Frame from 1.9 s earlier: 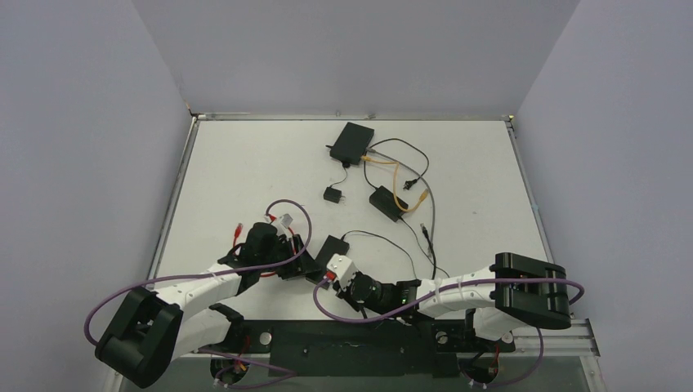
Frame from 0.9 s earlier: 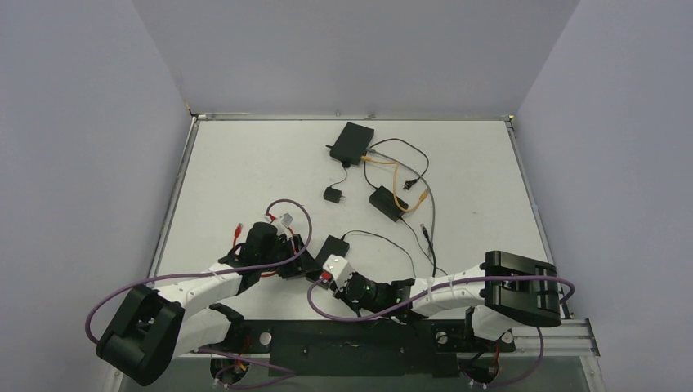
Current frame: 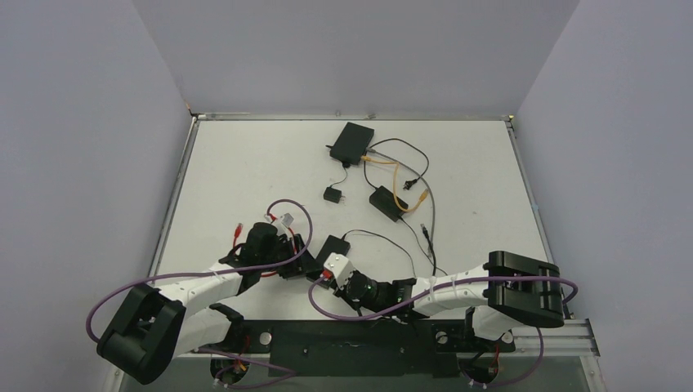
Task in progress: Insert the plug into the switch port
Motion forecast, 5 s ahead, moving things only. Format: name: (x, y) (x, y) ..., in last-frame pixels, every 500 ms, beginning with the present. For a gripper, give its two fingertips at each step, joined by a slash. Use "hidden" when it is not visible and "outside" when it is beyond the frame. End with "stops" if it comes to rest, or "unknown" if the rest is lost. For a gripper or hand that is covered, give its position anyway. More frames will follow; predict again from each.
robot's left gripper: (310, 269)/(320, 266) (311, 269)/(321, 266) (312, 269)/(320, 267) (313, 267)/(321, 266) (315, 264)/(321, 264) (315, 265)/(323, 265) (313, 271)/(326, 271) (295, 250)/(312, 247) (276, 233)/(294, 226) (272, 236)/(288, 226) (272, 225)/(285, 216)
robot's right gripper: (338, 289)/(341, 285) (338, 288)/(341, 284) (338, 286)/(341, 283) (339, 284)/(341, 280) (340, 280)/(342, 276) (341, 281)/(343, 277) (343, 289)/(345, 285) (346, 292)/(352, 282) (352, 268)/(366, 252) (361, 256)/(388, 238) (363, 257)/(392, 240)

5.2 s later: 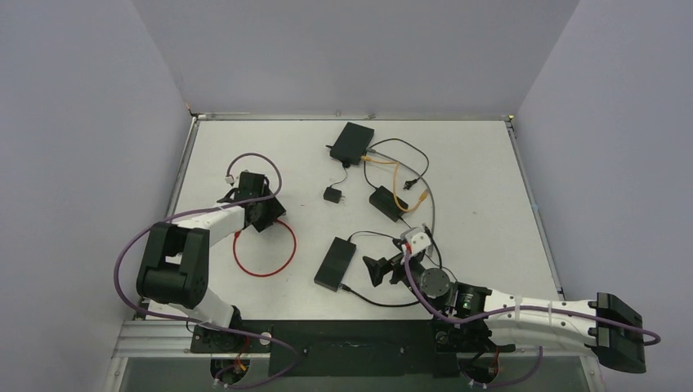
red ethernet cable: (264, 250) (264, 250) (249, 242) (255, 249) (262, 257) (277, 262) (285, 267) (292, 272) (295, 275) (308, 285) (327, 303)
robot's left gripper: (271, 222)/(282, 213) (266, 219)/(275, 212) (270, 213)/(272, 212) (272, 220)/(274, 218) (282, 224)/(284, 222) (296, 226)/(298, 225) (305, 231)/(306, 230) (306, 235)/(307, 234) (305, 234)/(307, 233) (310, 239)/(317, 237) (316, 247)/(323, 249)
robot's right gripper: (364, 256)/(393, 239) (366, 256)/(394, 239) (366, 255)/(395, 239) (361, 258)/(388, 238) (333, 258)/(357, 233) (308, 255)/(331, 232) (302, 255)/(321, 237) (306, 249)/(311, 245) (308, 246)/(311, 244) (320, 257)/(322, 255) (334, 272)/(336, 269)

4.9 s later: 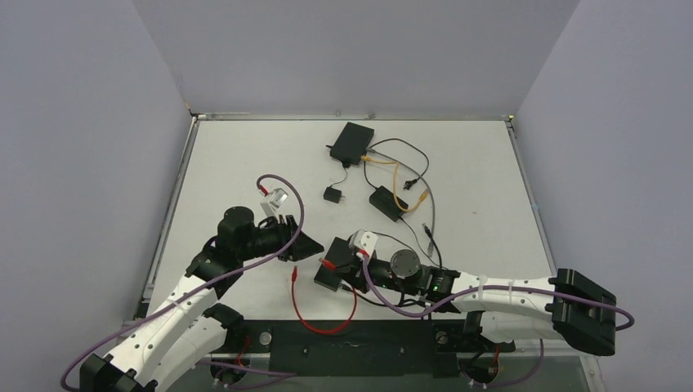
red ethernet cable: (326, 300) (337, 321) (344, 330) (339, 325) (336, 321) (336, 321) (341, 318) (346, 313) (350, 311) stops
robot's left gripper: (316, 245)/(323, 246) (320, 257)/(324, 261) (319, 265)/(322, 269) (318, 267)/(320, 272) (317, 268)/(319, 272) (318, 269)/(319, 270) (321, 261)/(321, 261) (327, 256)/(328, 256) stops
robot's right gripper: (332, 271)/(334, 267) (339, 289)/(340, 286) (337, 290)/(337, 287) (332, 284)/(332, 281) (330, 280)/(330, 277) (330, 280)/(330, 277) (342, 274)/(344, 256) (339, 270)/(344, 249) (336, 264)/(339, 251) stops

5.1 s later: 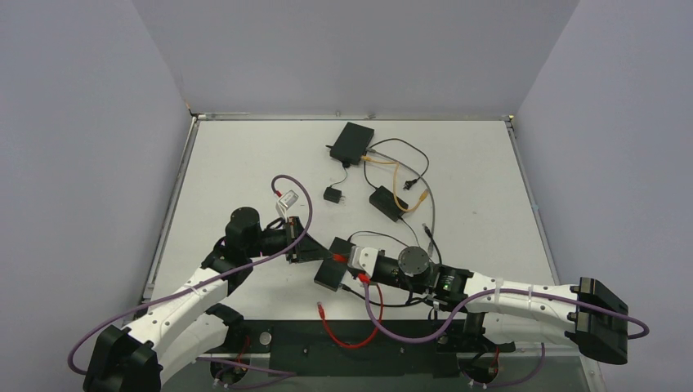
robot's left gripper: (332, 254)/(332, 253) (332, 254)/(332, 254) (332, 255)/(332, 254) (329, 253)/(333, 252) (320, 250)/(327, 248) (317, 250)/(326, 247) (321, 246)/(330, 244) (322, 247)/(331, 245) (324, 250)/(332, 248) stops
robot's right gripper: (338, 262)/(340, 255) (337, 264)/(340, 255) (338, 262)/(339, 256) (343, 265)/(345, 260) (356, 266)/(359, 262) (364, 272)/(367, 268) (362, 274)/(365, 271) (360, 275)/(363, 271) stops

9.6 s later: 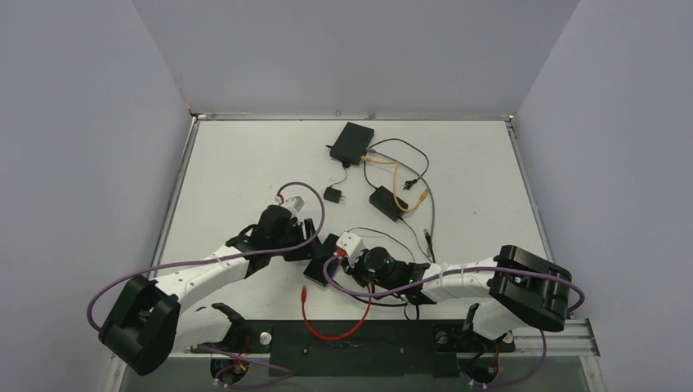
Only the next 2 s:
small black network switch: (325, 260) (318, 247) (318, 241) stops
red ethernet cable: (338, 306) (328, 291) (324, 285) stops
black ethernet cable: (397, 284) (388, 279) stops
robot's left gripper: (310, 253)/(325, 251) (290, 240)/(307, 236) (284, 234)/(301, 229) (277, 222)/(296, 218) (266, 205)/(289, 205)
robot's right gripper: (344, 267)/(346, 263) (335, 254)/(338, 251) (332, 248)/(338, 242) (340, 226)/(357, 213) (380, 214)/(413, 200)

